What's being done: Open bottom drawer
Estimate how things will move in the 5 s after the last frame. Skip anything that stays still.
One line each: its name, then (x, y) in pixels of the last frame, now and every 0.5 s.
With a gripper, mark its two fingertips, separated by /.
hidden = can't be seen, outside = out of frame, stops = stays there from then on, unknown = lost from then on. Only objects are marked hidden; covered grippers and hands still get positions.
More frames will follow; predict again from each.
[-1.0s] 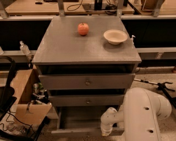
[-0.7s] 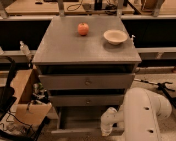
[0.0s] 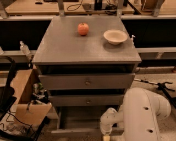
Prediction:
white robot gripper: (106, 140)/(104, 126) (106, 140)/(104, 127) (105, 140)/(103, 128) (105, 140)/(103, 129) stops

